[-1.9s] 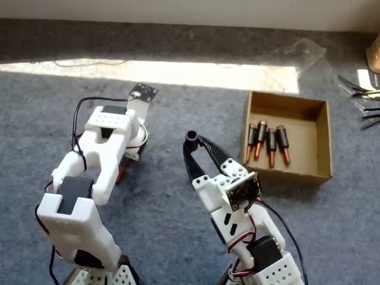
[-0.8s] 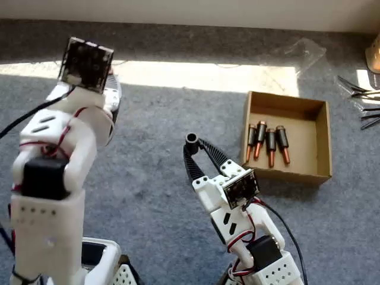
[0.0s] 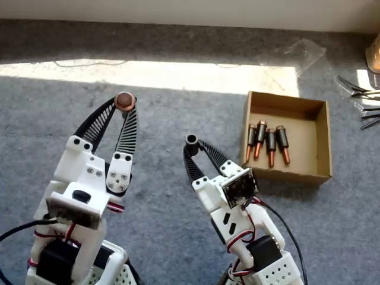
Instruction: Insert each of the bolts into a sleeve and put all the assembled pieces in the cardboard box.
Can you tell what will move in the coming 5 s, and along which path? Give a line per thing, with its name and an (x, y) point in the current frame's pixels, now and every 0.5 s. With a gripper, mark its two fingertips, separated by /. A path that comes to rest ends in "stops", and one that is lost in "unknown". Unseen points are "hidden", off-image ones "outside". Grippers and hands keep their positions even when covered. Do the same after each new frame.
copper bolt: (125, 107) (144, 90) (154, 87) (204, 117) (183, 107) (168, 105) (180, 109) (182, 114) (184, 119) (187, 122) (188, 125)
left gripper: (118, 98)/(133, 101) (131, 80)/(145, 80) (141, 75)/(155, 74) (199, 106)/(213, 111) (175, 96)/(190, 99) (160, 88)/(174, 90) (172, 92)/(186, 94) (174, 98)/(188, 100) (177, 105)/(191, 107) (179, 109)/(193, 112) (182, 113)/(195, 115)

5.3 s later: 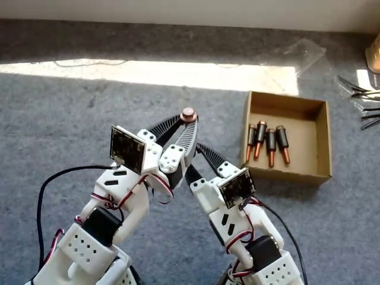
copper bolt: (189, 128) (189, 134) (190, 137) (190, 143) (190, 149) (192, 147) (192, 147) (192, 147) (192, 147) (192, 148) (197, 154)
black sleeve: (189, 148) (190, 149) (191, 149) (190, 149) (190, 149) (192, 148) (192, 148) (192, 148) (192, 148) (192, 149) (197, 156)
left gripper: (183, 116)/(196, 118) (183, 122)/(196, 125) (184, 126)/(197, 128) (183, 126)/(204, 133) (170, 113)/(202, 125) (122, 99)/(144, 106) (59, 103)/(63, 103) (80, 131)/(84, 132) (103, 176)/(106, 176) (109, 198)/(112, 199) (109, 201)/(112, 202)
right gripper: (183, 151)/(197, 144) (183, 151)/(197, 145) (184, 151)/(198, 144) (184, 151)/(198, 145) (184, 150)/(197, 144) (185, 149)/(198, 142) (185, 149)/(198, 142) (185, 149)/(198, 142) (185, 149)/(198, 142) (185, 150)/(199, 144) (190, 157)/(203, 151)

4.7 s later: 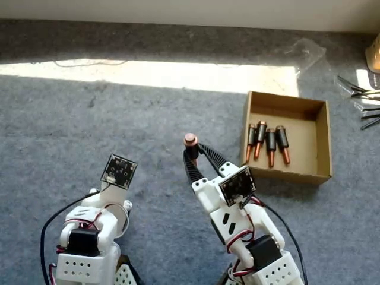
copper bolt: (192, 149) (200, 158) (252, 148) (271, 123) (289, 129) (296, 131) (295, 129) (293, 138) (293, 142) stops
black sleeve: (192, 150) (199, 159) (251, 148) (270, 120) hidden hidden hidden (293, 136) stops
right gripper: (185, 151)/(199, 145) (193, 161)/(206, 155) (241, 150)/(258, 147) (262, 122)/(278, 120) (283, 124)/(296, 125) (290, 122)/(303, 124) (290, 121)/(303, 123) (288, 124)/(305, 127) (287, 125)/(307, 129) (308, 101)/(324, 104) (289, 109)/(300, 107)

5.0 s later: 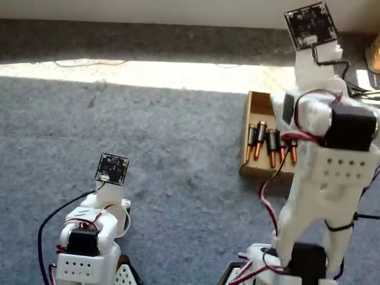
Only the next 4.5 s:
right gripper: (289, 109)/(300, 107) (273, 143)/(286, 141) (267, 155)/(277, 154) (267, 160)/(272, 160) (264, 171)/(268, 171) (261, 181)/(264, 181) (261, 189)/(265, 189) (262, 197)/(265, 197) (262, 200)/(265, 200) (262, 200)/(265, 200)

